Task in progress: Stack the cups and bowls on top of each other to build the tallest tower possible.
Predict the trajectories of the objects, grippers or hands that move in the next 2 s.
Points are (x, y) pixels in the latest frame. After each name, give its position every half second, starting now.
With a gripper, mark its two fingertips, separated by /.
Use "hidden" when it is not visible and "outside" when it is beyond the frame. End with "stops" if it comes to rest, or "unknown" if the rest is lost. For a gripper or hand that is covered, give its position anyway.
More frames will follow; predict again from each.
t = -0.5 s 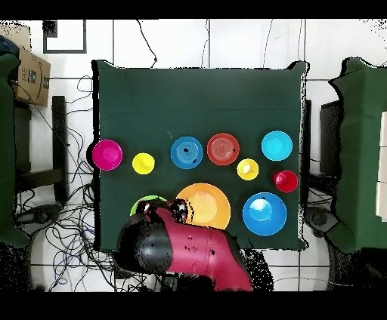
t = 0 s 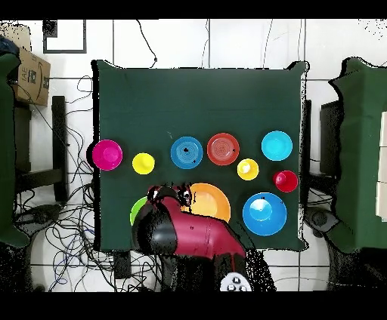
gripper: (169, 182)/(182, 182) (170, 186)/(182, 186) (177, 192)/(189, 191) (178, 189)/(191, 188) (176, 180)/(189, 179)

